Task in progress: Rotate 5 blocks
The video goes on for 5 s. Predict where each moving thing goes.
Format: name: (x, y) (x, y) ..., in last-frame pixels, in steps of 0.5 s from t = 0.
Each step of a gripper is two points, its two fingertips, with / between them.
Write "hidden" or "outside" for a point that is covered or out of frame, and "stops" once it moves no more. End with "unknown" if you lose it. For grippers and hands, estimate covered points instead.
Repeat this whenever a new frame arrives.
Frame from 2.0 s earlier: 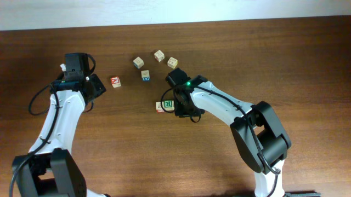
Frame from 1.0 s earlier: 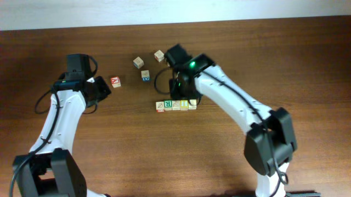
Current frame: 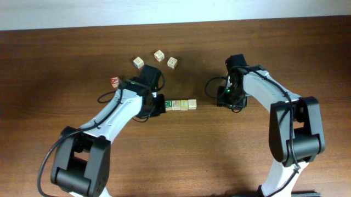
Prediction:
robot's left gripper: (158, 112)/(158, 112) (160, 115)/(160, 115) (161, 114)/(161, 114) (147, 100)/(147, 100) (143, 99)/(143, 99) (138, 91)/(138, 91) (147, 108)/(147, 108) (149, 109)/(149, 109) (151, 108)/(151, 108) (156, 106)/(156, 106) (155, 106)/(155, 106)
robot's right gripper: (218, 105)/(229, 107) (217, 105)/(228, 106) (217, 105)/(228, 106) (212, 104)/(222, 107) (209, 99)/(211, 100) (221, 90)/(221, 90) (210, 97)/(210, 97) (206, 101)/(206, 101) (201, 103)/(201, 103) (196, 105)/(197, 105) (196, 105)/(196, 105)

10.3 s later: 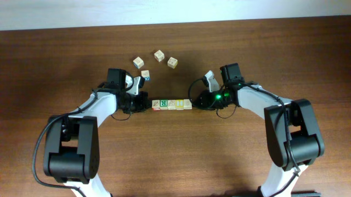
red-edged leaf block: (156, 105) (152, 104) (148, 104) (148, 104) (149, 104) (151, 105) (153, 105) stops
green R block: (163, 105) (159, 103) (155, 102) stops
pale picture block: (172, 105) (166, 103) (161, 101) (157, 99) (156, 99) (155, 99) (154, 99) stops
yellow letter block: (179, 105) (174, 102) (169, 99) (163, 97) (161, 95) (158, 96) (155, 96) (154, 96) stops
cream block with red I: (188, 104) (182, 101) (176, 97) (169, 94) (166, 92) (161, 92) (157, 92) (155, 92) (152, 94) stops
robot's left gripper: (152, 105)/(152, 105) (150, 105)/(150, 105) (147, 105)/(147, 105) (146, 105)/(146, 105) (146, 106)/(146, 106) (147, 107)/(147, 107) (150, 108)/(150, 108) (141, 109)/(141, 109) (138, 107)/(138, 107) stops
robot's right gripper: (192, 105)/(192, 105) (187, 101)/(187, 101) (180, 97)/(181, 97) (172, 94)/(172, 94) (170, 91)/(170, 91) (160, 93)/(160, 92) (157, 93)/(157, 92) (157, 92)/(157, 92) (156, 92)/(156, 92) (153, 94)/(153, 94) (153, 90)/(153, 90)

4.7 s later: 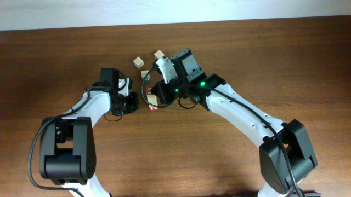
robot's left gripper: (138, 107)/(138, 107) (138, 107)/(138, 107) (138, 107)/(138, 107) (138, 107)/(138, 107) (138, 107)/(138, 107) (138, 107)/(138, 107) (138, 107)/(138, 107) (110, 93)/(110, 93) (66, 86)/(100, 81) stops
robot's right gripper: (153, 92)/(153, 92) (153, 89)/(153, 89) (154, 92)/(154, 92) (154, 91)/(154, 91) (153, 91)/(153, 91) (152, 92)/(153, 91) (152, 90)/(152, 90) (163, 62)/(169, 58) (215, 55)/(249, 40) (281, 105)/(328, 79) (317, 147)/outside

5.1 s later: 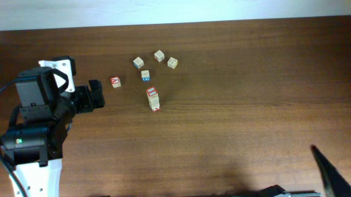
robot's left gripper: (66, 89)/(100, 84) (66, 89)/(100, 84) (66, 89)/(100, 84) (66, 89)/(100, 84) (66, 89)/(100, 84) (65, 89)/(101, 87) (81, 114)/(113, 116) (87, 124)/(118, 127) stops
robot's right gripper: (306, 137)/outside (262, 110)/(305, 90) (238, 117)/(269, 104) (237, 122)/(265, 114) stops

